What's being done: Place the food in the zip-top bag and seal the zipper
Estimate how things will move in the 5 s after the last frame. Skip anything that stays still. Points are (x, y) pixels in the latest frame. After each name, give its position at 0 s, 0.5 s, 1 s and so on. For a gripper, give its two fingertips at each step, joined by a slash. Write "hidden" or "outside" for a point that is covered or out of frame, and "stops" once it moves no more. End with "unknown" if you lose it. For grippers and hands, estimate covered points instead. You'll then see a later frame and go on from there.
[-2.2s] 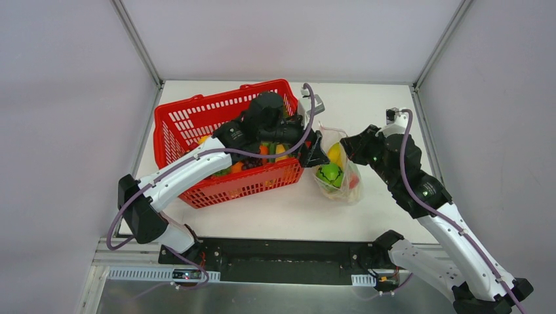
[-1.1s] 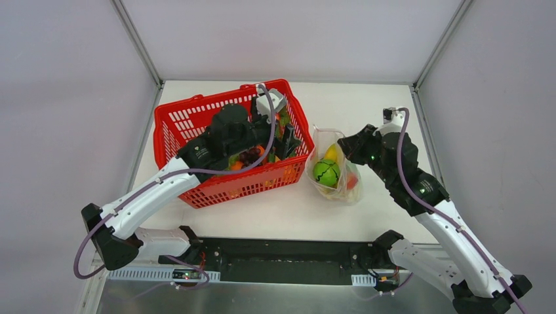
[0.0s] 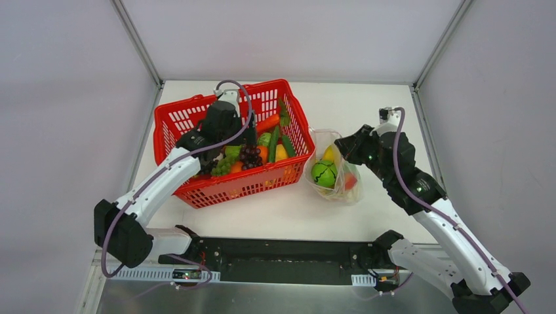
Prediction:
green and orange mango: hidden (231, 138) (231, 138) (231, 136) (230, 135) (232, 133) (232, 133) (229, 128) (235, 125) (267, 135) (301, 146)
robot's left gripper: (230, 132)/(256, 132) (220, 134)/(245, 130) (206, 142)/(230, 134) (216, 127)/(239, 124) (224, 126)/(241, 124) (225, 136)/(241, 133) (228, 136)/(238, 135) (221, 131)/(232, 130) (225, 128)/(235, 128) (265, 120)/(274, 127) (297, 142)/(303, 151)

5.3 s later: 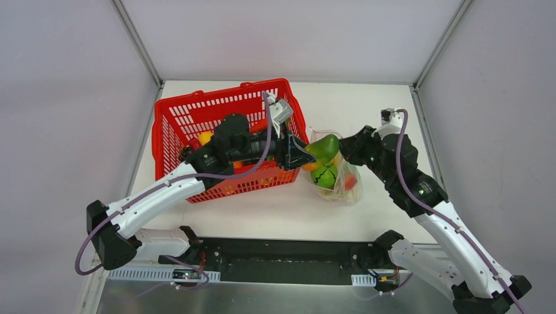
clear zip-top bag: (334, 168) (335, 168) (338, 167) (346, 167) (354, 167) (355, 167) (354, 167) (347, 162) (339, 160) (335, 163) (324, 182)
green and orange mango: (321, 152) (324, 151) (327, 159) (336, 160) (342, 162) (343, 164) (342, 165) (338, 164) (335, 166) (333, 170) (333, 199)
small green striped watermelon: (324, 175) (325, 175) (330, 174) (340, 172) (348, 174) (350, 175) (348, 175) (341, 170) (334, 165) (330, 164) (327, 183)
yellow banana bunch: (333, 160) (335, 160) (340, 160) (353, 158) (361, 158) (362, 158) (359, 157) (353, 156) (346, 156) (340, 156) (323, 177)
red-orange peach: (349, 181) (349, 181) (352, 182) (360, 183) (368, 182) (370, 182) (369, 182) (353, 183) (341, 186) (341, 190) hidden
robot's left gripper: (311, 148)/(316, 157) (314, 146)/(321, 151) (309, 143)/(324, 152) (302, 148)/(317, 160) (314, 150)/(327, 161) (324, 161)/(332, 168) (329, 167)/(330, 168) (331, 159)/(331, 159) (331, 141)/(331, 141) (320, 150)/(320, 150) (332, 150)/(333, 151)
robot's right gripper: (337, 140)/(338, 141) (340, 140)/(341, 140) (350, 137)/(351, 137) (373, 139)/(374, 139) (374, 138)/(374, 139) (375, 138)/(375, 139) (372, 138)/(373, 139) (369, 138)/(370, 139) (352, 141)/(353, 141) (359, 137)/(360, 137) (354, 139)/(355, 139)

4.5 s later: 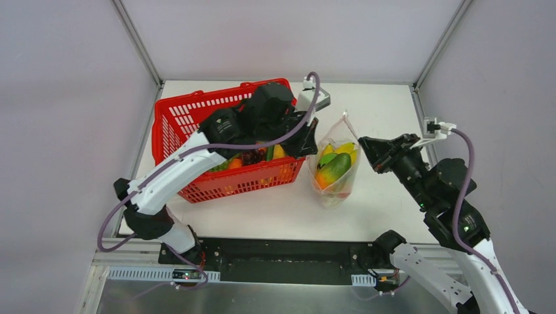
clear zip-top bag: (334, 163) (324, 182) (328, 174) (328, 173) (328, 173) (328, 169) stops
green and orange mango: (333, 170) (333, 199) (337, 188) (337, 186) (338, 184) (334, 179) (328, 173) (324, 171) stops
small green striped watermelon: (330, 164) (327, 183) (329, 174) (329, 173) (329, 172) (328, 168) stops
yellow banana bunch: (340, 156) (322, 178) (327, 170) (327, 169) (327, 168) (328, 167) (328, 167) (329, 166) stops
red-orange peach: (341, 190) hidden hidden hidden hidden (306, 184) (305, 184) (309, 186) (325, 189) stops
robot's left gripper: (319, 150)/(319, 150) (332, 150)/(333, 150) (330, 143)/(330, 143) (328, 141)/(328, 141) (326, 141)/(327, 141) (324, 140)/(324, 140) (331, 145)/(331, 145) (330, 145)/(330, 145) (322, 144)/(333, 154) (296, 149)/(309, 163) (299, 163)/(313, 180)
robot's right gripper: (360, 137)/(361, 137) (354, 139)/(355, 139) (364, 149)/(379, 153) (347, 171)/(348, 171) (363, 158)/(374, 162) (353, 167)/(353, 167) (346, 148)/(346, 148) stops

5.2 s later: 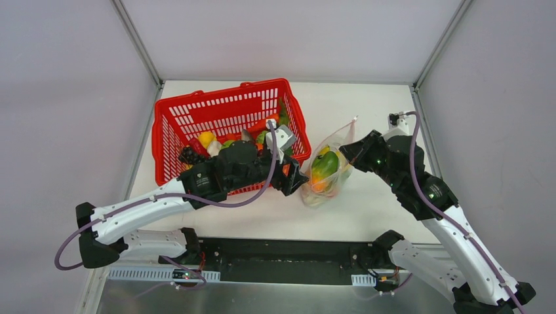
clear zip-top bag: (328, 167) (328, 167) (327, 166) (327, 165) (321, 172) (305, 180) (296, 183) (290, 183) stops
green and orange mango: (323, 170) (322, 169) (322, 169) (323, 168) (316, 169) (296, 174) (286, 176) (280, 176) (276, 177) stops
small green striped watermelon: (326, 168) (326, 168) (326, 168) (326, 168) (320, 173) (304, 179) (294, 181) (289, 182) stops
yellow banana bunch: (331, 162) (331, 162) (332, 162) (333, 162) (332, 175) (316, 188) (305, 191) (300, 192) stops
red-orange peach: (328, 188) (328, 188) (328, 188) (328, 188) (318, 195) (295, 201) (283, 203) (277, 203) stops
robot's left gripper: (295, 160)/(310, 177) (300, 170)/(313, 191) (303, 168)/(318, 186) (316, 173)/(317, 175) (309, 172)/(309, 172) (281, 174)/(281, 174) (268, 170)/(268, 171) (258, 169)/(258, 169) stops
robot's right gripper: (341, 147)/(341, 147) (342, 147)/(342, 147) (340, 146)/(340, 146) (340, 145)/(340, 146) (339, 141)/(352, 144) (346, 152)/(362, 149) (330, 177)/(345, 166) (319, 176)/(333, 164) (315, 171)/(325, 159) (323, 167)/(326, 157) (322, 165)/(323, 158)

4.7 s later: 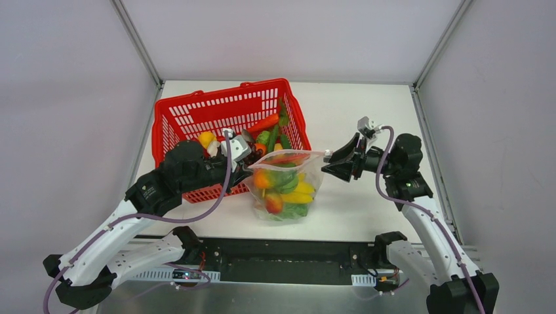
robot's left gripper: (254, 170)/(255, 171) (255, 170)/(255, 171) (255, 170)/(255, 170) (253, 170)/(254, 170) (244, 159)/(256, 175) (246, 139)/(262, 163) (296, 137)/(307, 165) (328, 145)/(334, 168) (334, 154)/(336, 160) (335, 158)/(335, 160) (331, 160)/(331, 161)
robot's right gripper: (322, 167)/(323, 159) (323, 164)/(324, 156) (322, 161)/(322, 158) (323, 157)/(323, 157) (326, 156)/(326, 156) (327, 157)/(327, 157) (326, 161)/(326, 161) stops

